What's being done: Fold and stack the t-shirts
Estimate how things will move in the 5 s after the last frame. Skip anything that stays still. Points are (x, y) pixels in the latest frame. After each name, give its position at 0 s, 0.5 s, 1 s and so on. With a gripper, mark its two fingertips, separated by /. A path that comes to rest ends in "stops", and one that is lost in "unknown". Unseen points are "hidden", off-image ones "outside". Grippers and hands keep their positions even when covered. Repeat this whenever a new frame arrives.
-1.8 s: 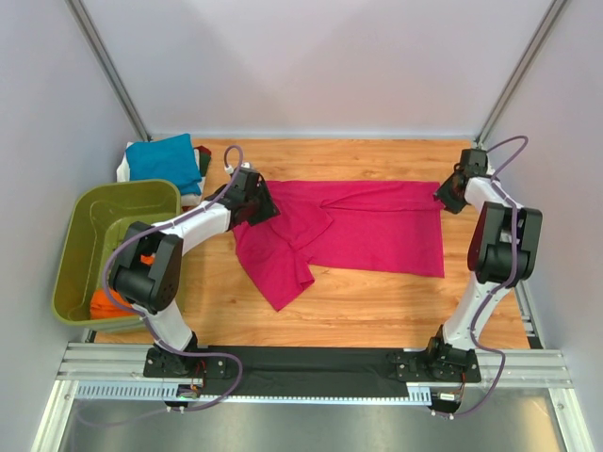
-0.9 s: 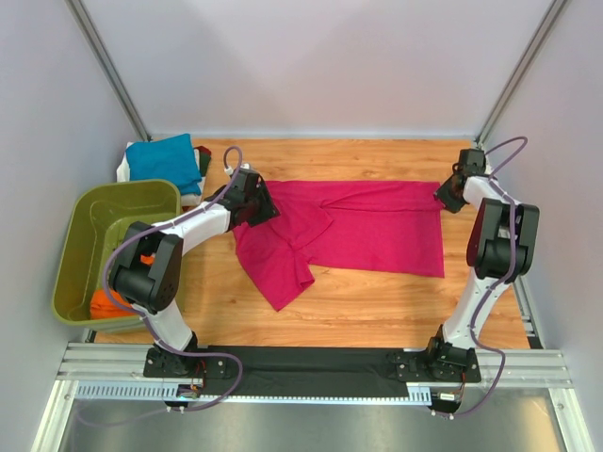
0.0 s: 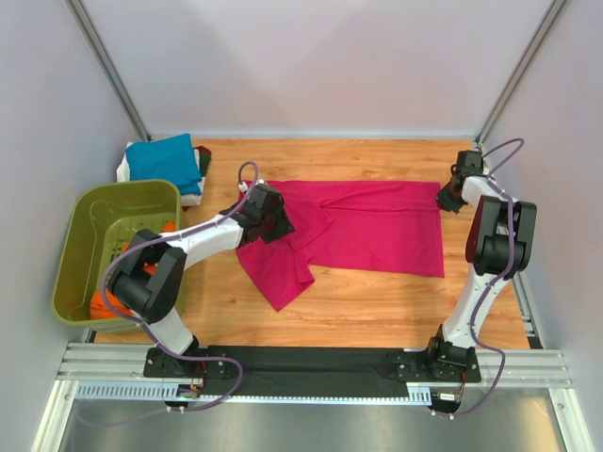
pink t-shirt: (333, 233) (333, 233) (333, 233) (332, 213) (330, 189) (319, 148) (309, 182) (340, 239) (352, 256) (350, 238) (349, 232)
robot's left gripper: (282, 235)/(294, 229) (286, 243)/(296, 237) (286, 233)/(286, 233) (268, 164)/(268, 164) (226, 82)/(226, 82) (195, 73)/(195, 73) (102, 112)/(102, 112) (205, 104)/(205, 104) (276, 147)/(276, 147) (275, 134)/(275, 134) (279, 145)/(279, 145)
robot's right gripper: (442, 207)/(442, 207) (441, 207)/(441, 207) (442, 206)/(442, 206) (454, 175)/(454, 175) (469, 120)/(469, 120) (512, 96)/(512, 96) (574, 117)/(574, 117) (527, 138)/(527, 138) (462, 176)/(462, 176) (451, 158)/(451, 158) (457, 160)/(457, 160)

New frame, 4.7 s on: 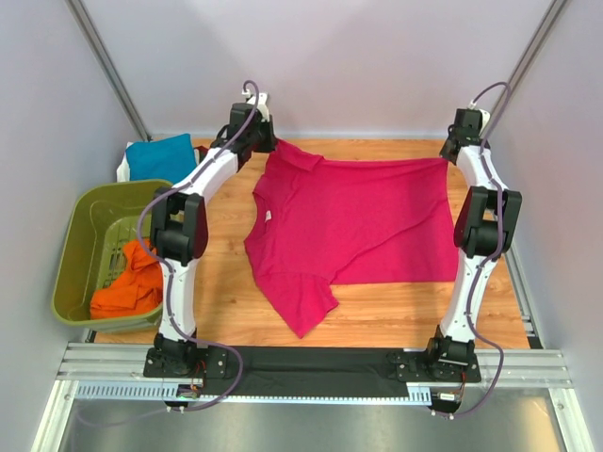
pink t-shirt: (349, 229) (350, 234) (351, 240) (351, 242) (351, 243) stops
robot's left gripper: (277, 141)/(277, 141) (283, 151)/(283, 151) (291, 175)/(291, 175) (294, 187)/(294, 187) (299, 202)/(299, 202) (303, 211)/(303, 211) (302, 212)/(302, 212) (295, 218)/(295, 218) (286, 215)/(286, 215) (274, 205)/(274, 205) (273, 196)/(273, 196)
robot's right gripper: (452, 157)/(452, 157) (460, 164)/(460, 164) (456, 173)/(456, 173) (459, 170)/(459, 170) (460, 180)/(460, 180) (460, 180)/(460, 180) (459, 181)/(459, 181) (460, 193)/(460, 193) (464, 197)/(464, 197) (463, 191)/(463, 191) (455, 210)/(455, 210)

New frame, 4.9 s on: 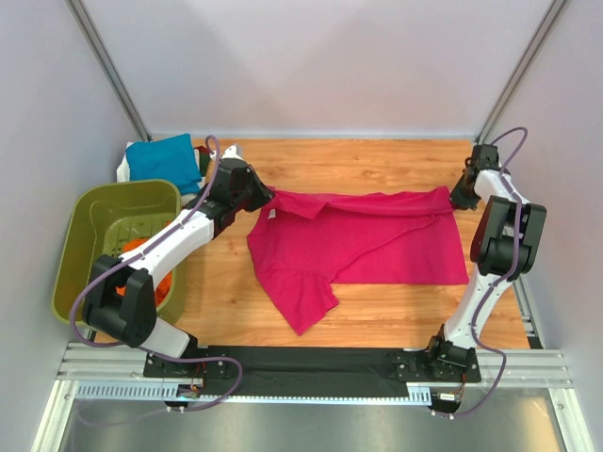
robot's left gripper: (273, 194)/(273, 194) (270, 217)/(270, 217) (269, 230)/(269, 230) (255, 216)/(273, 209) (257, 193)/(275, 188) (259, 181)/(271, 178) (255, 191)/(266, 186) (260, 197)/(272, 186) (265, 192)/(277, 181) (262, 197)/(273, 186) (249, 199)/(262, 188)
robot's right gripper: (456, 208)/(456, 208) (453, 217)/(453, 217) (452, 218)/(452, 218) (441, 195)/(461, 207) (423, 186)/(443, 196) (393, 185)/(401, 188) (395, 192)/(401, 194) (396, 195)/(403, 197) (396, 199)/(402, 201) stops

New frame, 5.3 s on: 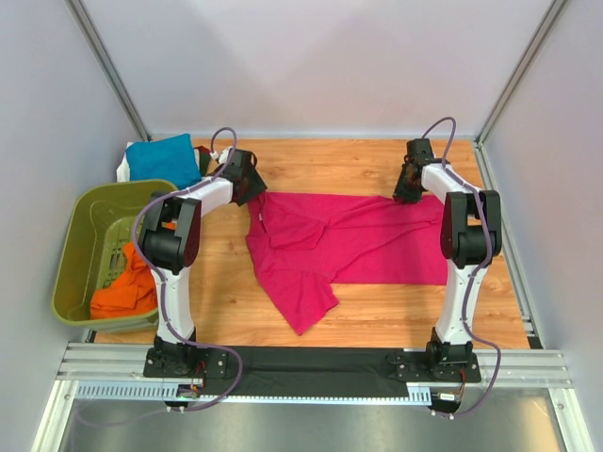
robot's left gripper: (249, 198)/(262, 189) (249, 182)/(264, 175) (256, 197)/(266, 191) (261, 202)/(264, 201) (259, 197)/(259, 197) (257, 195)/(262, 192) (258, 199)/(262, 197) (259, 200)/(265, 196) (264, 196)/(264, 196) (258, 191)/(258, 191) (254, 201)/(258, 198)

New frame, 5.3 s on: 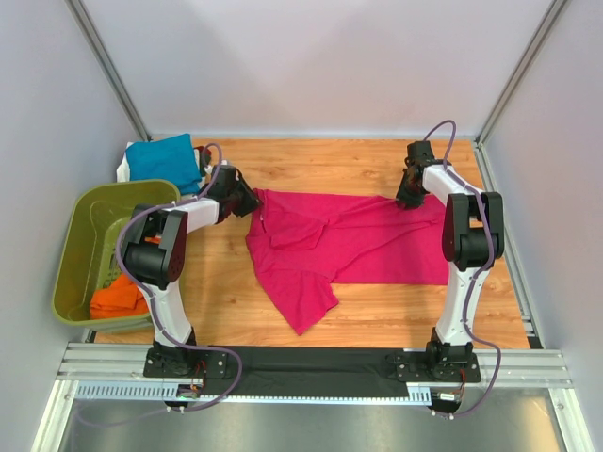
robot's left gripper: (257, 206)/(262, 203) (259, 204)/(263, 201) (261, 208)/(265, 205) (259, 208)/(259, 208) (256, 210)/(256, 210) (254, 218)/(254, 218) (248, 211)/(259, 203) (269, 221)/(282, 214) (265, 240)/(280, 235) (272, 243)/(285, 239) (279, 241)/(279, 241)
robot's right gripper: (401, 207)/(406, 208) (401, 207)/(406, 208) (401, 207)/(406, 208) (401, 207)/(405, 208) (401, 207)/(405, 208) (401, 207)/(405, 208) (395, 202)/(401, 204) (363, 197)/(371, 199) (320, 229)/(334, 233) (311, 237)/(323, 241) (310, 239)/(321, 242)

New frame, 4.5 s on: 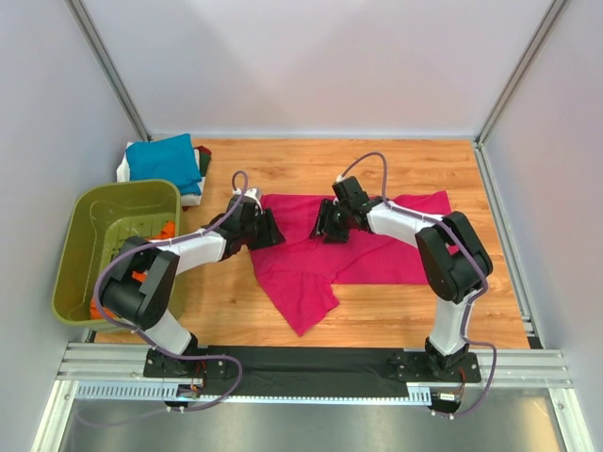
robot's left gripper: (273, 243)/(285, 240) (279, 242)/(279, 242) (282, 235)/(282, 235) (285, 235)/(285, 235) (284, 238)/(284, 238) (281, 242)/(281, 242) (279, 248)/(279, 248) (269, 259)/(279, 252) (275, 252)/(294, 242) (281, 259)/(300, 250) (290, 254)/(303, 247)
robot's right gripper: (311, 237)/(323, 241) (310, 239)/(320, 242) (308, 240)/(317, 243) (307, 243)/(316, 246) (313, 245)/(313, 245) (316, 235)/(316, 235) (323, 245)/(323, 245) (324, 254)/(330, 255) (316, 237)/(333, 239) (325, 235)/(341, 238) (328, 238)/(345, 241)

